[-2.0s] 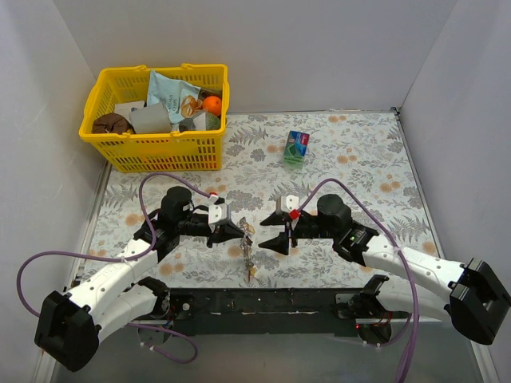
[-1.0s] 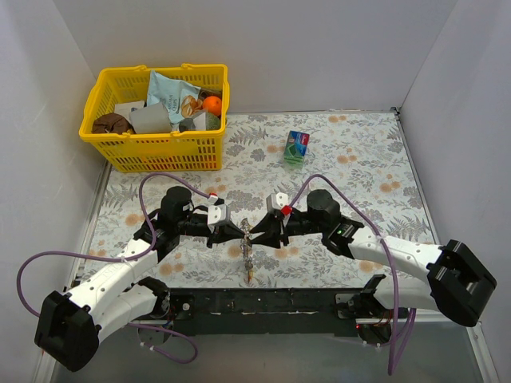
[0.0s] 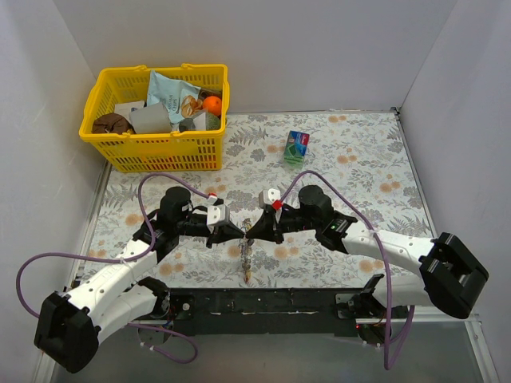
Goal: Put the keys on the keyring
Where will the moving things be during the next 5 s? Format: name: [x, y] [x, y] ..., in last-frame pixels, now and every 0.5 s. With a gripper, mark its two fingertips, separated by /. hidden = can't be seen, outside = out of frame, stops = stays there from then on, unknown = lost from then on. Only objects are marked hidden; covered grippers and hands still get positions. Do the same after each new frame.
large metal keyring disc: [246, 244] [245, 244] [250, 248] [250, 249] [251, 250] [251, 250] [252, 250] [255, 253] [258, 255] stops
key with yellow tag: [248, 274] [252, 274] [252, 275] [254, 275] [253, 275] [254, 276] [255, 276] [259, 277] stops
key with red tag: [246, 277] [243, 277] [241, 278] [243, 278] [244, 278] [244, 279] [245, 279] [247, 282] [249, 285] stops
key with black head: [250, 243] [251, 248] [271, 251] [271, 253] [271, 254] stops
robot's left gripper: [245, 234]/[245, 236] [244, 224]/[245, 236] [254, 219]/[258, 229] [262, 239]/[263, 248] [267, 248]/[266, 255] [268, 249]/[268, 251] stops
robot's right gripper: [245, 235]/[245, 235] [252, 238]/[252, 238] [269, 245]/[269, 245] [268, 246]/[268, 246] [267, 249]/[267, 249] [267, 249]/[267, 249] [267, 249]/[268, 240] [272, 249]/[276, 230] [270, 249]/[271, 240] [270, 252]/[270, 245] [268, 252]/[269, 247]

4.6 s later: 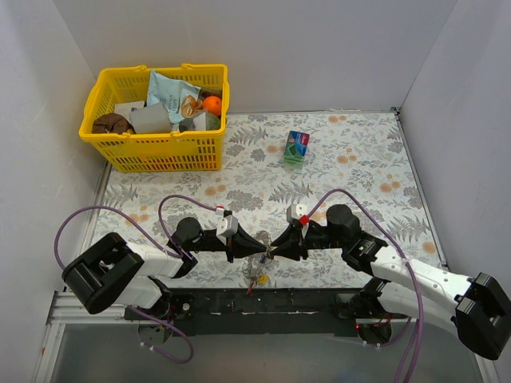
large metal keyring disc: [259, 255] [257, 256] [255, 258] [252, 259] [252, 259] [252, 258] [253, 258] [255, 256] [247, 260] [247, 260] [252, 259]
key with black head: [270, 256] [269, 257] [270, 259] [274, 259] [276, 257] [276, 256] [276, 258] [280, 258] [275, 261] stops
robot's left gripper: [267, 248]/[267, 249] [266, 249]/[266, 251] [266, 251]/[266, 253] [266, 239]/[267, 250] [268, 245]/[268, 254] [275, 245]/[274, 254] [276, 249]/[276, 251] [276, 247]/[276, 248] [270, 259]/[270, 260] [270, 257]/[270, 258] [271, 253]/[271, 254]
robot's right gripper: [270, 252]/[270, 245] [268, 251]/[268, 248] [267, 251]/[267, 251] [270, 251]/[270, 251] [275, 251]/[275, 251] [275, 250]/[275, 250] [275, 251]/[275, 251] [275, 250]/[276, 246] [275, 250]/[280, 231] [273, 253]/[275, 240] [271, 255]/[271, 248]

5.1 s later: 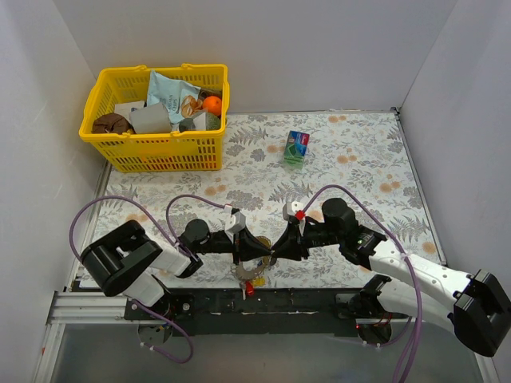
large metal keyring disc: [253, 259] [256, 258] [260, 258] [264, 258] [264, 259] [263, 257] [264, 248] stops
key with yellow tag: [258, 282] [259, 282] [262, 282] [264, 283] [260, 286] [254, 285] [254, 273] stops
key with red tag: [248, 289] [251, 288] [253, 288] [254, 290] [255, 289] [249, 284] [241, 266] [241, 262] stops
key with black head: [272, 260] [272, 258] [272, 257] [273, 257] [271, 255] [273, 255] [281, 258] [288, 263] stops
robot's left gripper: [272, 251]/[272, 253] [271, 250]/[271, 251] [271, 249]/[271, 250] [270, 248]/[270, 250] [270, 245]/[270, 247] [270, 244]/[270, 247] [271, 228]/[271, 246] [275, 247]/[273, 260] [280, 247]/[279, 257] [283, 249]/[282, 257] [285, 250]/[283, 257]
robot's right gripper: [271, 255]/[271, 249] [270, 251]/[270, 249] [270, 250]/[270, 248] [269, 250]/[269, 247] [268, 250]/[268, 248] [268, 250]/[268, 250] [276, 254]/[276, 254] [282, 257]/[282, 257] stops

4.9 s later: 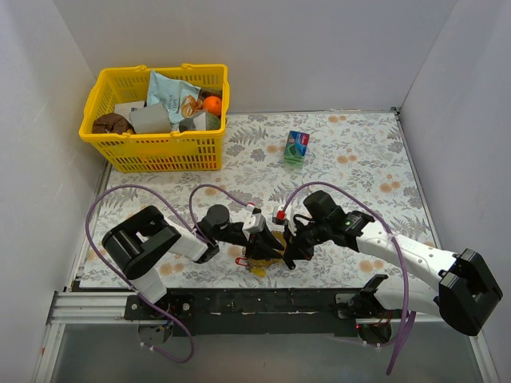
large metal keyring disc: [265, 248] [265, 248] [265, 247] [262, 247] [270, 248] [275, 245] [270, 241] [269, 241] [270, 240] [268, 245] [269, 245]
key with yellow tag: [257, 271] [257, 271] [257, 271] [255, 270] [266, 277] [283, 270] [267, 264] [255, 269] [258, 269] [250, 267] [265, 273]
key with red tag: [242, 262] [242, 262] [241, 262] [238, 263] [236, 263] [280, 262] [266, 265] [257, 268] [261, 267] [254, 269] [264, 273]
key with black head: [290, 264] [289, 262] [284, 257] [279, 256] [279, 248] [278, 241] [277, 241] [275, 243] [274, 246] stops
robot's left gripper: [285, 250]/[283, 257] [285, 253]/[285, 255] [282, 250]/[282, 252] [275, 251]/[275, 253] [277, 239]/[277, 240] [277, 231]/[277, 233] stops
robot's right gripper: [283, 258]/[283, 258] [283, 259]/[283, 259] [280, 254]/[283, 239] [279, 247]/[283, 233] [276, 248]/[278, 236] [277, 237]/[281, 222] [279, 235]/[281, 225] [276, 239]/[277, 237] [276, 239]/[276, 239] [274, 242]/[274, 242] [276, 247]/[277, 237]

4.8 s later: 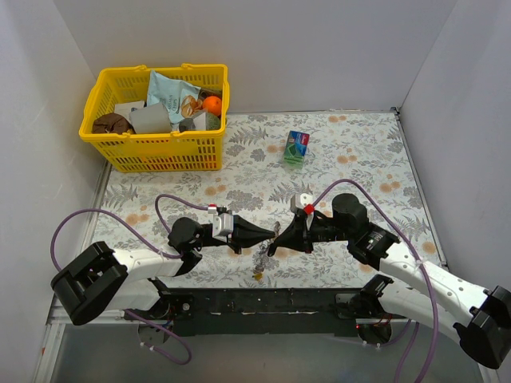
large metal keyring disc: [268, 245] [270, 244] [271, 244] [270, 244] [270, 246] [272, 251] [274, 253] [275, 254] [275, 254] [275, 252] [270, 243]
key with yellow tag: [258, 275] [279, 269] [269, 278] [266, 277] [268, 278] [262, 277] [264, 279] [270, 282] [266, 279] [263, 279] [264, 274]
key with red tag: [256, 274] [281, 273] [268, 277] [264, 276] [267, 278] [266, 278] [270, 283] [275, 286] [272, 282] [267, 279] [266, 272]
key with black head: [271, 251] [272, 241] [275, 240] [275, 243] [274, 245] [278, 247] [280, 250] [282, 251] [281, 250] [279, 247] [274, 239]
robot's left gripper: [275, 233]/[275, 235] [274, 231]/[275, 233] [274, 231]/[275, 233] [274, 231]/[275, 233] [274, 228]/[275, 238] [280, 226]/[279, 240] [279, 239]/[277, 249] [280, 240]/[279, 246] [281, 241]/[281, 243] [278, 240]/[278, 241] [271, 232]/[271, 234]
robot's right gripper: [273, 243]/[273, 242] [279, 247]/[281, 230] [275, 243]/[276, 232] [272, 238]/[272, 237] [272, 240]/[272, 240] [275, 242]/[275, 242] [278, 245]/[278, 245] [278, 245]/[278, 245] [279, 245]/[279, 245] [279, 243]/[282, 225] [281, 240]/[283, 227]

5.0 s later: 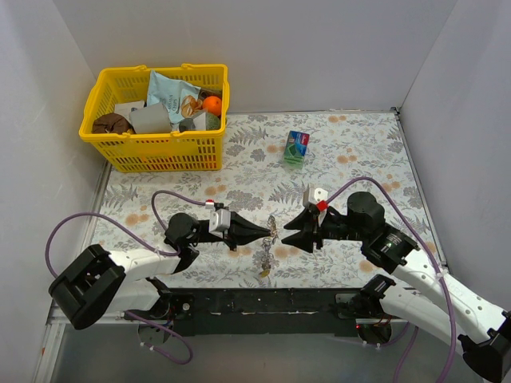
key with yellow tag: [264, 273] [273, 281] [267, 279] [262, 278] [260, 278] [262, 279] [263, 279] [258, 277] stops
key with red tag: [266, 271] [271, 281] [266, 279] [262, 277] [260, 276] [262, 277] [262, 277] [257, 276] stops
key with black head: [274, 239] [273, 245] [272, 245] [273, 246] [271, 248] [271, 250] [270, 250] [268, 250] [264, 250] [266, 244] [268, 240]
robot's right gripper: [281, 240]/[283, 228] [276, 239]/[276, 231] [275, 242]/[276, 235] [274, 241]/[274, 241] [273, 244]/[273, 244] [272, 245]/[272, 245] [271, 246]/[271, 246] [269, 245]/[269, 245] [267, 245]/[267, 245] [269, 247]/[271, 234] [275, 245]/[282, 222]

